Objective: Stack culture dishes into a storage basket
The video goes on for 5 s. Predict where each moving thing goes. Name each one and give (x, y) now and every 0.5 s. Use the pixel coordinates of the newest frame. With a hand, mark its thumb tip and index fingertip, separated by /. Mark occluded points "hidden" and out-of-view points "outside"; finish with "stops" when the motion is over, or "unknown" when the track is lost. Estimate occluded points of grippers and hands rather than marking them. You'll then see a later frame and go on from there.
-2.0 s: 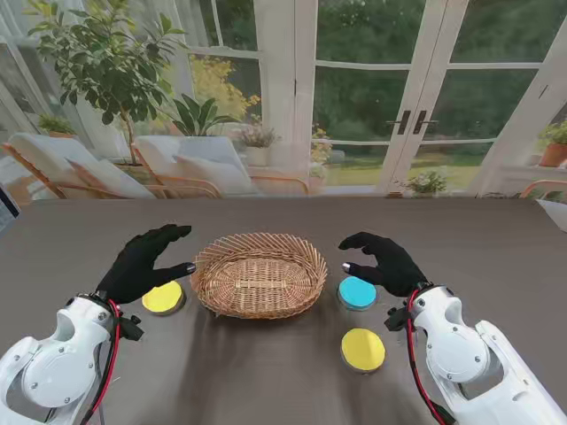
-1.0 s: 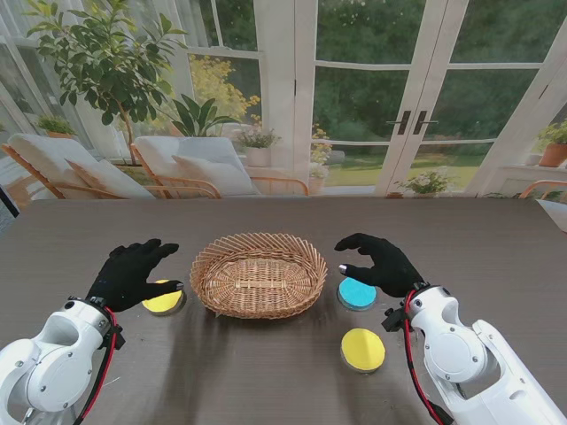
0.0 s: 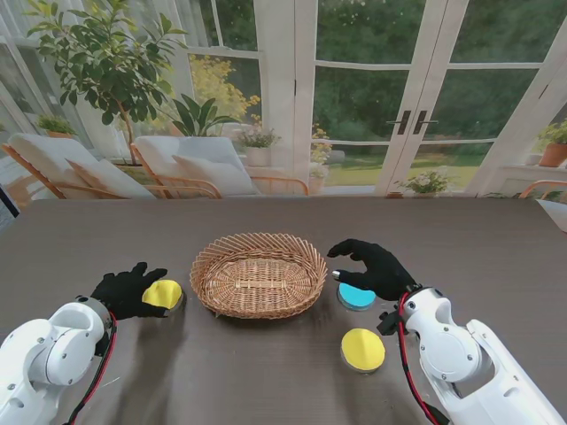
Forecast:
yellow culture dish: (164, 298) (164, 298) (164, 298) (164, 297) (165, 297) (162, 297) (152, 291) (174, 289) (226, 325) (254, 358) (252, 360)
left: (168, 313)/(167, 272) (173, 312)/(171, 269) (175, 312)/(174, 270) (175, 312)/(177, 273) (174, 312)/(181, 276) (172, 313)/(177, 278) (162, 311)/(170, 274) (183, 313)/(198, 271) (228, 351)/(250, 307) (257, 381)/(276, 339) (255, 381)/(272, 343)

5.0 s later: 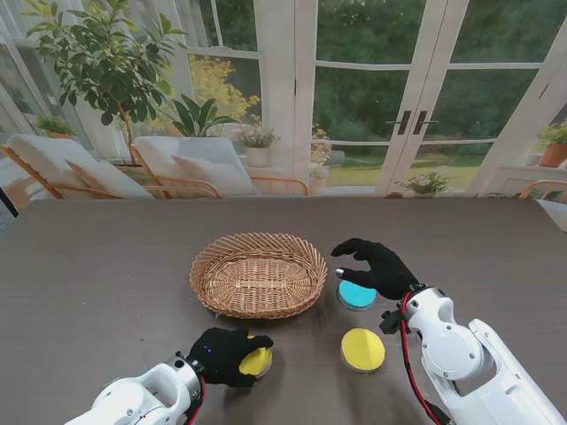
left: (255, 381)/(272, 343) (258, 381)/(274, 344) (253, 379)/(269, 338) (250, 341)/(264, 298) (236, 288)/(243, 247) (228, 271)/(232, 233) (220, 266)/(222, 231) (218, 267)/(220, 234) stops
right: (336, 271)/(331, 255) (336, 272)/(331, 255) (336, 272)/(331, 256) (337, 272)/(331, 255) (337, 272)/(332, 255) (338, 284)/(333, 257) (344, 294)/(338, 256) (353, 304)/(345, 262) (353, 311)/(344, 271) stops

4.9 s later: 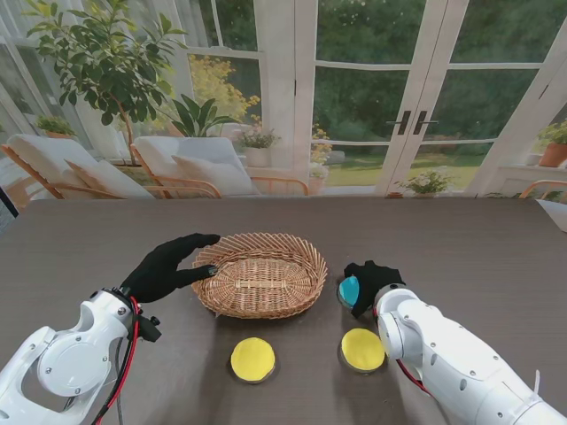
blue culture dish: (357, 293) (358, 292) (357, 291) (358, 291) (358, 290) (355, 282) (338, 281) (293, 313) (265, 338) (251, 351) (248, 356)
left: (217, 270)/(220, 237) (216, 270)/(218, 237) (214, 269)/(216, 237) (213, 269)/(215, 237) (211, 269)/(214, 237) (210, 269)/(212, 237) (209, 269)/(210, 237) (207, 268)/(209, 237) (201, 268)/(203, 237) (199, 268)/(199, 237) (198, 268)/(198, 237)
right: (353, 314)/(346, 274) (356, 311)/(346, 274) (355, 309)/(345, 273) (356, 309)/(345, 273) (356, 309)/(346, 273) (353, 302)/(344, 264) (338, 304)/(323, 263) (299, 337)/(274, 294) (273, 361)/(246, 319) (260, 374)/(231, 334) (257, 378)/(227, 339)

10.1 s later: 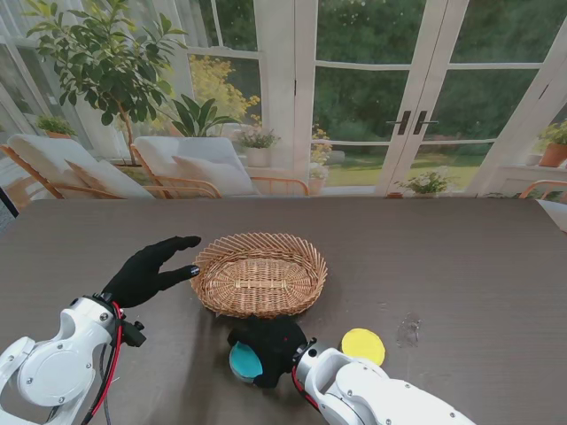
right: (254, 382)/(229, 343) (256, 379)/(229, 338) (257, 376)/(232, 334) (265, 362)/(245, 319) (292, 343)/(281, 301) (329, 329)/(324, 288) (349, 347)/(342, 302) (358, 362)/(346, 315) (359, 369)/(342, 321) stops

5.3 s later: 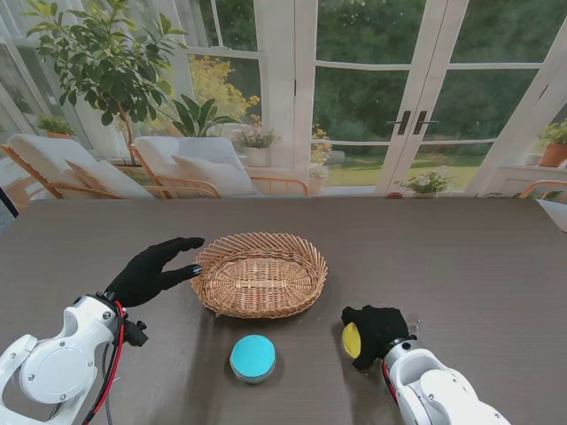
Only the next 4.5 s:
yellow culture dish: (361, 342) (359, 338) (337, 334) (301, 338) (267, 351) (256, 355) (251, 356) stops
right: (354, 366)/(344, 321) (352, 362)/(342, 318) (331, 359)/(319, 314) (300, 365)/(281, 318) (270, 378)/(245, 331) (259, 381)/(232, 336) (254, 381)/(226, 339) stops

